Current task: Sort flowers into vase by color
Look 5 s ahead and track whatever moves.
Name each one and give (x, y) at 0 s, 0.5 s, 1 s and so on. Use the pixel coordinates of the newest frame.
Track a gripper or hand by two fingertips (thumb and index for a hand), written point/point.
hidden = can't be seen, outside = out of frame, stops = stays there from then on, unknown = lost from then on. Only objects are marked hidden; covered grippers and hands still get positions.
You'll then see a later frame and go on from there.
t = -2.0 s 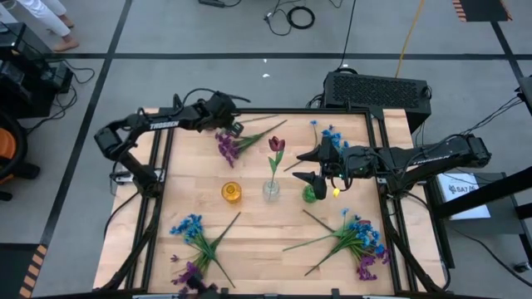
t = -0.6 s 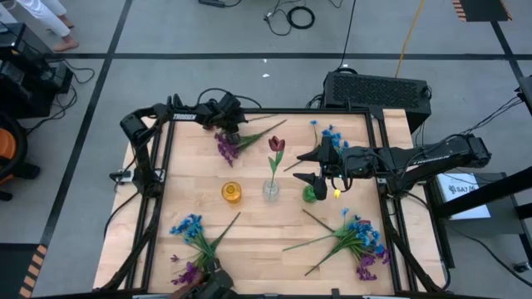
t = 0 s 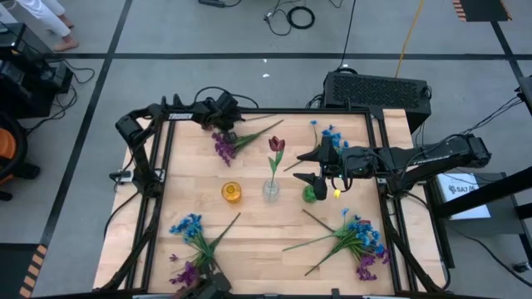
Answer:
dark red tulip: (234, 122) (234, 122) (234, 122) (233, 124) (232, 124) (228, 120) (219, 115) (211, 119) (224, 128) (227, 140) (227, 144)
purple flower bunch: (239, 143) (239, 143) (239, 143) (239, 143) (238, 143) (237, 144) (228, 145) stops
hand on the left: (202, 285)/(198, 277) (198, 279)/(194, 272) (193, 276)/(190, 268) (192, 277)/(190, 270) (191, 280)/(189, 273) (186, 289)/(183, 282) outside outside outside outside outside
robot's left gripper: (231, 125)/(231, 125) (230, 118)/(230, 119) (230, 119)/(230, 125) (228, 121)/(228, 127) (226, 127)/(226, 130) (224, 125)/(224, 125) (214, 111)/(214, 111) (213, 120)/(213, 120) (215, 130)/(215, 130) (219, 139)/(219, 139) (221, 145)/(221, 145)
robot's right gripper: (293, 174)/(296, 159) (293, 174)/(296, 159) (293, 174)/(297, 159) (294, 175)/(297, 159) (294, 175)/(297, 159) (294, 175)/(297, 159) (291, 170)/(295, 154) (293, 174)/(296, 156) (285, 165)/(293, 145) (255, 157)/(263, 140) (246, 152)/(250, 140)

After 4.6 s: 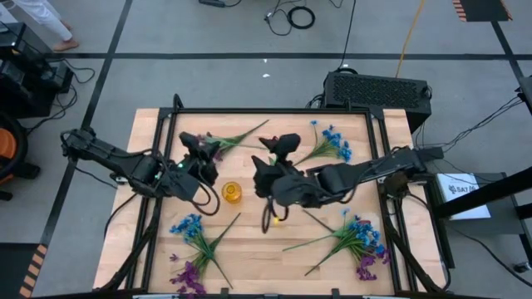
dark red tulip: (228, 143) (226, 145) (225, 147) (220, 146) (225, 142) (249, 136) (268, 144) (269, 170) (259, 181) (250, 191) (240, 199)
robot's left gripper: (220, 142)/(220, 143) (221, 146)/(221, 147) (221, 147)/(221, 147) (219, 144)/(222, 153) (204, 145)/(217, 163) (205, 177)/(215, 201) (218, 189)/(223, 215) (249, 187)/(252, 213) (277, 192)/(275, 218) (272, 200)/(270, 216) (270, 207)/(270, 210)
robot's right gripper: (253, 155)/(260, 139) (246, 150)/(250, 138) (248, 144)/(248, 144) (246, 148)/(246, 148) (254, 149)/(254, 149) (288, 142)/(288, 142) (293, 166)/(294, 166) (284, 186)/(284, 186) (257, 203)/(257, 203) (263, 204)/(263, 204) (263, 201)/(263, 201)

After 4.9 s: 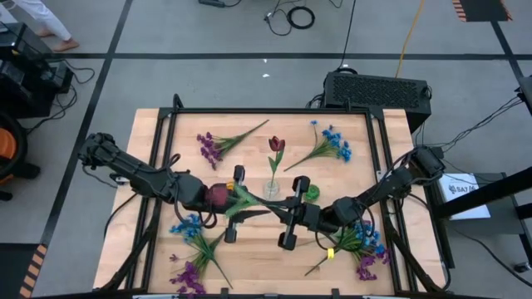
dark red tulip: (242, 199) (231, 197) (221, 195) (224, 196) (227, 195) (229, 184) (230, 184) (228, 194) (241, 176) (250, 167) (254, 167)
robot's left gripper: (271, 205)/(270, 212) (258, 203)/(257, 204) (247, 199)/(247, 200) (249, 200)/(248, 202) (250, 199)/(249, 204) (251, 187)/(251, 199) (250, 191)/(250, 199) (249, 197)/(249, 198) (257, 173)/(258, 174) (260, 171)/(261, 172) (265, 171)/(265, 172)
robot's right gripper: (263, 201)/(263, 201) (261, 202)/(264, 194) (257, 204)/(260, 193) (255, 203)/(256, 199) (255, 201)/(255, 201) (256, 197)/(256, 197) (255, 196)/(255, 196) (259, 201)/(260, 195) (292, 198)/(295, 187) (298, 199)/(301, 188) (298, 199)/(300, 188)

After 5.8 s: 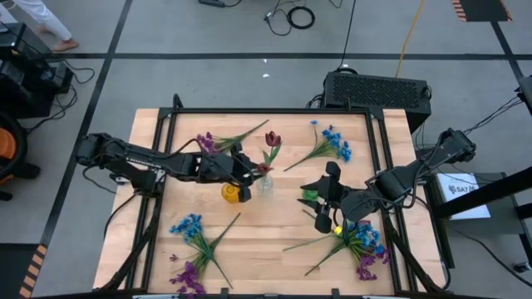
robot's left gripper: (263, 166)/(264, 174) (254, 164)/(255, 172) (244, 169)/(246, 181) (245, 167)/(246, 179) (253, 169)/(254, 180) (257, 174)/(257, 185) (255, 170)/(255, 181) (238, 166)/(239, 177) (226, 197)/(223, 209) (222, 213)/(220, 227) (230, 230)/(227, 244)
robot's right gripper: (298, 199)/(300, 188) (298, 199)/(300, 188) (298, 199)/(300, 188) (296, 200)/(299, 189) (297, 200)/(299, 189) (297, 200)/(299, 189) (299, 205)/(301, 194) (321, 222)/(323, 211) (320, 222)/(322, 211) (323, 229)/(325, 218) (341, 242)/(344, 232)

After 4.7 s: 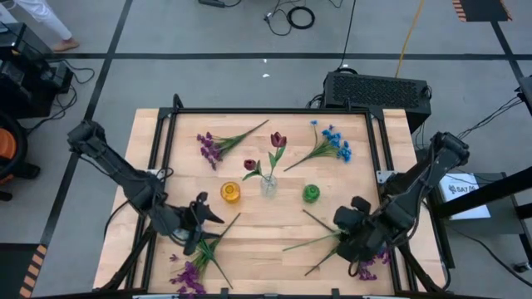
dark red tulip: (334, 234) (334, 234) (334, 234) (334, 234) (334, 234) (334, 234) (332, 231) (330, 228) (331, 221) (332, 203) (323, 199)
blue flower bunch: (352, 240) (352, 240) (352, 240) (352, 240) (352, 240) (352, 240) (351, 245) (350, 250) (343, 245) (327, 211) (324, 209)
purple flower bunch: (355, 249) (355, 249) (355, 249) (355, 249) (355, 249) (355, 249) (355, 254) (355, 259) stops
robot's left gripper: (225, 224)/(222, 237) (232, 232)/(230, 246) (234, 227)/(233, 241) (235, 227)/(234, 241) (235, 229)/(232, 243) (231, 224)/(229, 238) (230, 222)/(228, 236) (230, 219)/(229, 233) (231, 215)/(230, 230) stops
robot's right gripper: (337, 237)/(340, 227) (340, 242)/(342, 233) (342, 240)/(344, 234) (332, 240)/(333, 233) (327, 246)/(328, 235) (325, 246)/(326, 236) (322, 243)/(322, 240) (321, 234)/(321, 234) (315, 217)/(315, 217) (312, 201)/(312, 201) (310, 201)/(310, 201)

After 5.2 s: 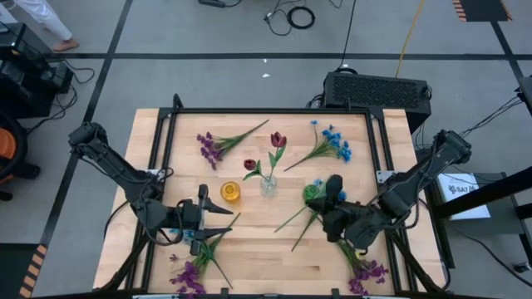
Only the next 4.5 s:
dark red tulip: (319, 198) (313, 184) (310, 182) (309, 180) (307, 178) (305, 177) (304, 176) (304, 182) (305, 187) (311, 194)
robot's left gripper: (233, 214)/(232, 230) (241, 208)/(240, 225) (261, 215)/(262, 231) (258, 205)/(262, 219) (262, 208)/(264, 220) (263, 209)/(265, 218) (262, 200)/(265, 212) (262, 205)/(263, 209) (262, 206)/(262, 206) (251, 191)/(251, 191)
robot's right gripper: (306, 202)/(306, 202) (299, 192)/(299, 192) (295, 189)/(295, 189) (293, 186)/(293, 186) (293, 186)/(293, 186) (289, 183)/(289, 183) (288, 183)/(288, 183) (288, 183)/(288, 183) (286, 186)/(286, 185) (291, 210)/(296, 198)

